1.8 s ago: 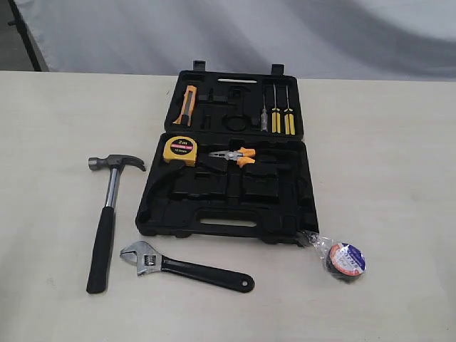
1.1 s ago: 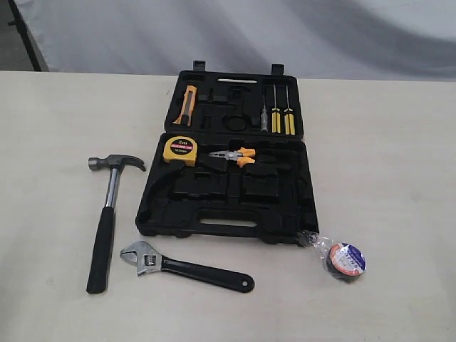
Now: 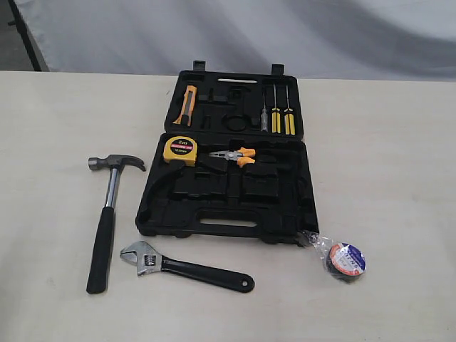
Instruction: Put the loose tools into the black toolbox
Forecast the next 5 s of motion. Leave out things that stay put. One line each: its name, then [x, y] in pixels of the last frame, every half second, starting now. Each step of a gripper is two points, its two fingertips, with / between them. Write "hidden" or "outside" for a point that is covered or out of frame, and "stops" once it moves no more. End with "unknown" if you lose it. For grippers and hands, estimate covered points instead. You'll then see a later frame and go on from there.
electrical tape roll in plastic wrap: [343, 259] [343, 259] [343, 259] [343, 259] [343, 259] [342, 246] [329, 180] [269, 124] [226, 98] [234, 116] [235, 117]
robot's right gripper: outside outside [419, 244]/[436, 246] [313, 251]/[369, 236] [321, 261]/[362, 245] [325, 251]/[360, 241] [320, 173]/[358, 166] [258, 123]/[290, 118] [214, 100]/[240, 95] [221, 120]/[245, 114] [215, 125]/[251, 116]

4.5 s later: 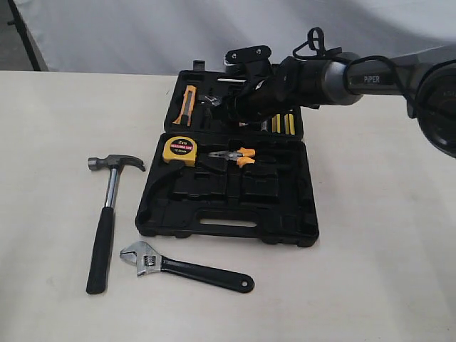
adjustable wrench: [185, 269] [185, 269] [185, 269] [185, 269] [185, 269] [185, 269] [185, 269] [185, 269] [185, 269] [185, 269] [188, 278]
robot's right gripper: [221, 120]/[245, 114] [215, 125]/[251, 116] [229, 88]/[250, 82] [240, 122]/[240, 122] [235, 104]/[235, 104] [231, 120]/[232, 120] [233, 90]/[234, 90] [228, 84]/[228, 84] [173, 210]/[173, 210] [138, 273]/[168, 239] [135, 274]/[167, 237]

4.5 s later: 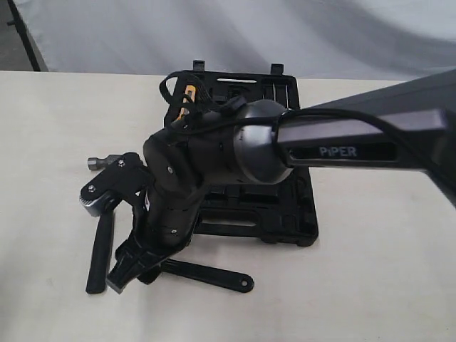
adjustable wrench: [185, 269] [188, 279] [190, 289] [193, 297] [196, 298] [210, 276] [237, 225] [245, 195] stops
robot's right gripper: [138, 276]/[170, 239] [135, 274]/[167, 236] [135, 282]/[157, 253] [142, 315]/[163, 281] [141, 316]/[168, 279] [137, 309]/[159, 278] [187, 227]/[206, 204] [208, 167]/[210, 165] [215, 153]/[215, 153] [205, 166]/[238, 148] [188, 173]/[227, 162]

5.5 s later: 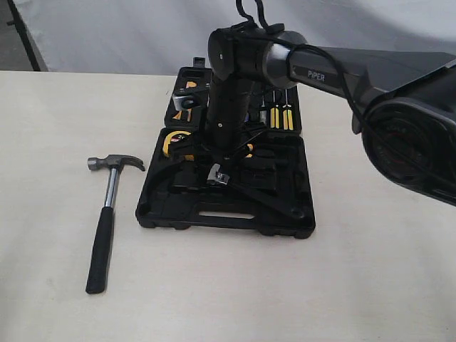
adjustable wrench: [249, 192] [247, 181] [245, 172] [242, 172] [239, 171] stops
robot's right gripper: [203, 181]/[226, 174] [199, 166]/[218, 154] [196, 172]/[213, 158] [188, 176]/[208, 153] [198, 156]/[213, 141] [232, 168]/[232, 168] [233, 161]/[233, 161] [238, 166]/[238, 166] [241, 179]/[241, 179] [166, 144]/[174, 140] [91, 206]/[126, 186]

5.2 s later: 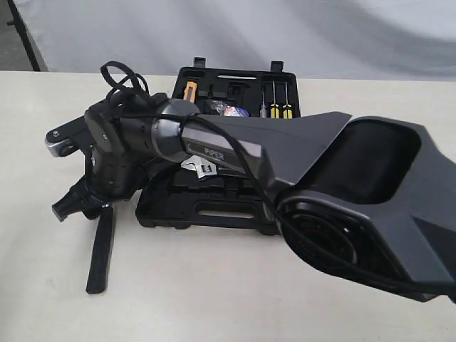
claw hammer: [108, 218] [118, 252] [137, 275] [135, 277] [151, 254] [216, 179] [229, 185] [228, 190] stops
robot's right gripper: [92, 214]/[125, 194] [106, 255]/[120, 245] [126, 282]/[140, 271] [72, 244]/[110, 215] [98, 249]/[107, 240] [163, 159]/[168, 150] [183, 191]/[185, 182] [181, 207]/[187, 172] [183, 156]/[184, 155] [211, 191]/[211, 191] [200, 184]/[200, 184]

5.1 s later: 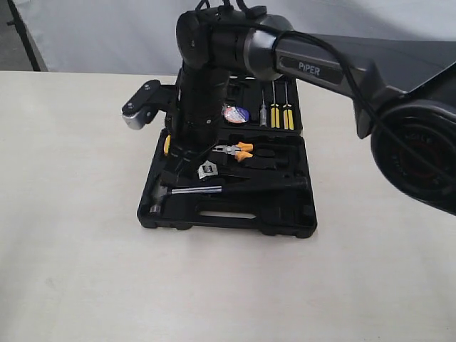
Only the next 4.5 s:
robot's right gripper: [188, 177]/[188, 177] [189, 193]/[189, 193] [194, 192]/[194, 191] [204, 157]/[204, 157] [233, 195]/[233, 195] [233, 132]/[233, 132] [247, 80]/[247, 80] [267, 170]/[267, 170] [325, 192]/[325, 192] [362, 229]/[362, 229]

